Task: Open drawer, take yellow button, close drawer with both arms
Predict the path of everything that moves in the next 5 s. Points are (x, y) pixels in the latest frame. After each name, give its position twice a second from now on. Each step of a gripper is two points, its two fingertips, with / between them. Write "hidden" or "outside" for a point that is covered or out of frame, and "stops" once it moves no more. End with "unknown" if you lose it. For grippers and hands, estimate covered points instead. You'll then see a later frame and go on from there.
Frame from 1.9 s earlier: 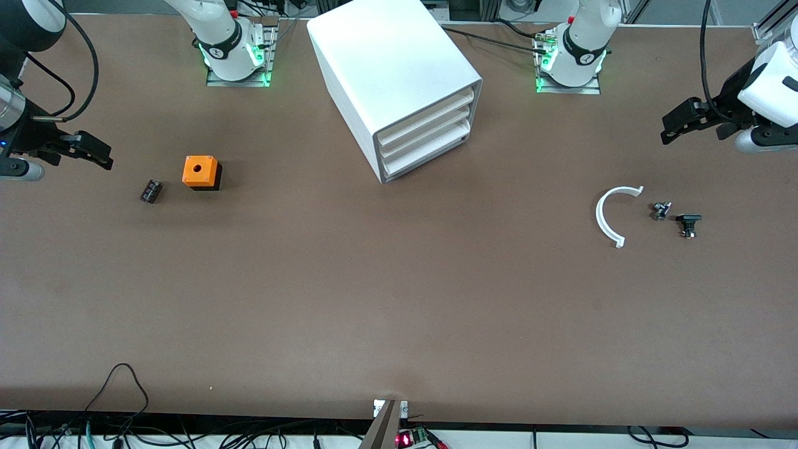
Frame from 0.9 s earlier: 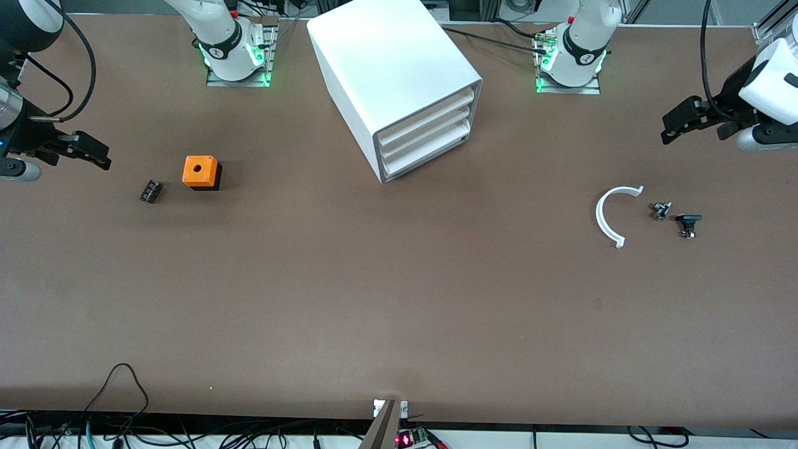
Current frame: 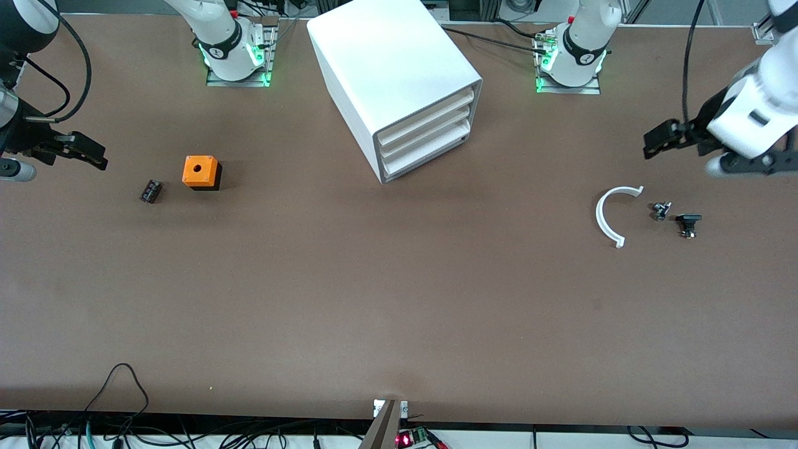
white drawer: (400, 69) (400, 69) (400, 69) (400, 69) (400, 69) (402, 71) (416, 92) (430, 114) (442, 136) (451, 152) (451, 152)
yellow push button with black body: hidden hidden hidden hidden hidden hidden hidden (432, 126) (446, 149) (456, 165) (456, 165)
robot's left gripper: (648, 153)/(698, 150) (605, 172)/(650, 172) (575, 163)/(601, 167) (506, 148)/(518, 158) (456, 126)/(466, 136) (439, 109)/(449, 118) (435, 103)/(440, 107) (467, 146)/(469, 147) (491, 187)/(496, 191) (520, 196)/(536, 209) (598, 203)/(628, 220)
robot's right gripper: (55, 161)/(102, 166) (55, 161)/(103, 166) (54, 161)/(103, 165) (54, 161)/(103, 165) (54, 161)/(103, 165) (54, 162)/(103, 164) (54, 162)/(103, 164) (57, 162)/(103, 164) (69, 166)/(114, 168) (115, 175)/(160, 170) (235, 185)/(278, 166)

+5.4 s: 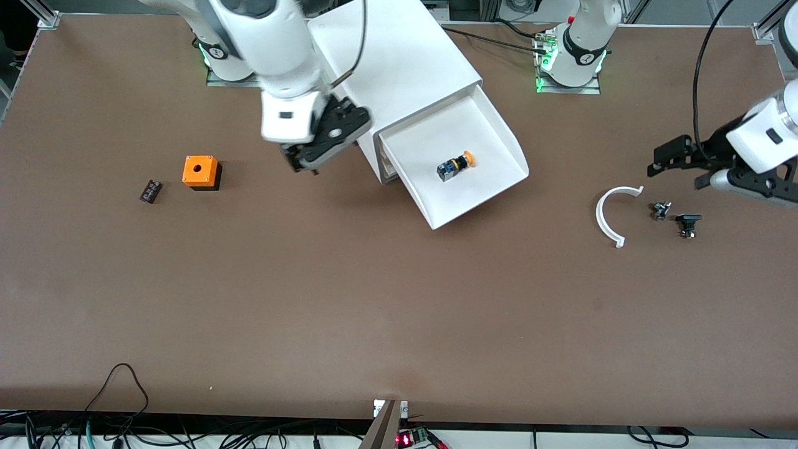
yellow push button with black body: (456, 165) (456, 165) (456, 165) (456, 165) (456, 165) (456, 165) (457, 165) (460, 164) (452, 168) (329, 250) (248, 264)
robot's left gripper: (650, 172)/(694, 183) (663, 149)/(714, 149) (667, 158)/(718, 158) (669, 158)/(720, 158) (672, 158)/(723, 157) (671, 158)/(723, 158) (671, 158)/(723, 158) (671, 158)/(723, 158) (671, 164)/(723, 163) (614, 214)/(657, 205) (540, 232)/(573, 216)
robot's right gripper: (317, 171)/(353, 145) (424, 150)/(445, 117) (438, 165)/(437, 128) (444, 179)/(440, 145) (446, 188)/(442, 154) (448, 184)/(443, 154) (448, 179)/(445, 162) (452, 174)/(449, 163) (438, 179)/(441, 167) (311, 248)/(324, 238) (234, 256)/(249, 252)

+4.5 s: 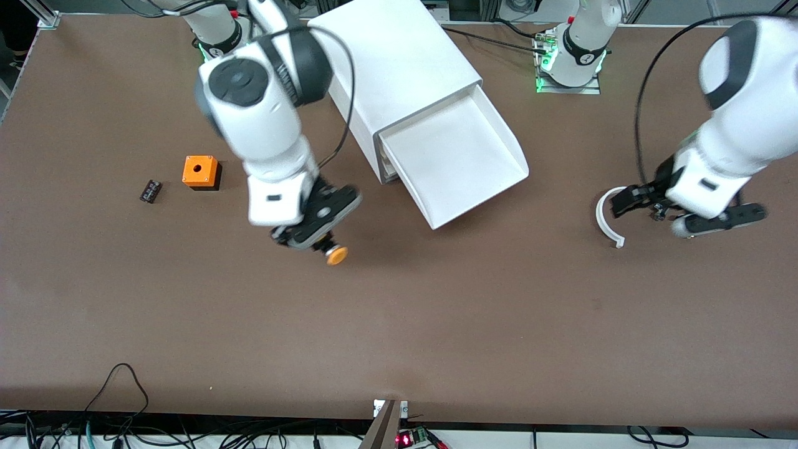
white drawer: (451, 152) (451, 152) (451, 152) (442, 142) (422, 106) (401, 70) stops
yellow push button with black body: (330, 249) (250, 263) (188, 235) (178, 223) (180, 220) stops
robot's left gripper: (617, 212)/(660, 204) (541, 232)/(575, 217) (505, 224)/(536, 207) (470, 199)/(503, 188) (445, 162)/(480, 156) (429, 139)/(464, 137) (438, 156)/(474, 153) (515, 207)/(554, 200) (594, 191)/(641, 185) (664, 156)/(717, 152) (661, 144)/(714, 142)
robot's right gripper: (314, 247)/(327, 237) (236, 257)/(250, 252) (179, 227)/(193, 224) (170, 217)/(182, 215) (172, 212)/(184, 208) (169, 213)/(183, 209) (157, 214)/(190, 206) (145, 212)/(183, 207) (118, 192)/(162, 196) (65, 181)/(117, 187) (45, 169)/(96, 177)

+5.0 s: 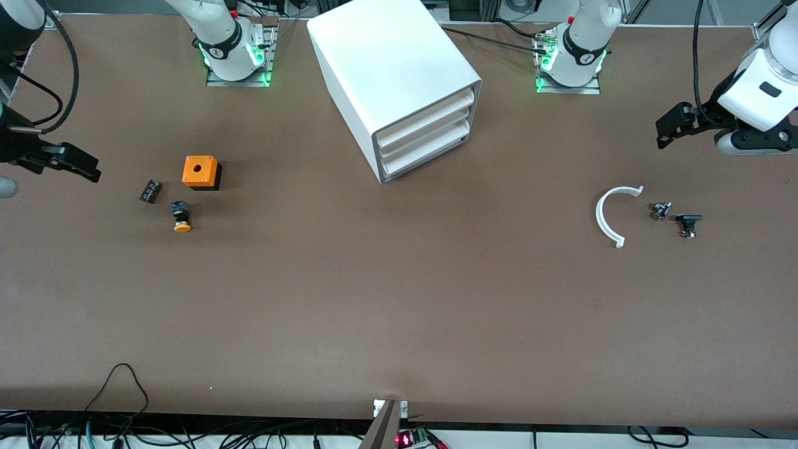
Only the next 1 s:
robot's right gripper: (44, 169)/(95, 177) (32, 150)/(83, 159) (46, 153)/(95, 160)

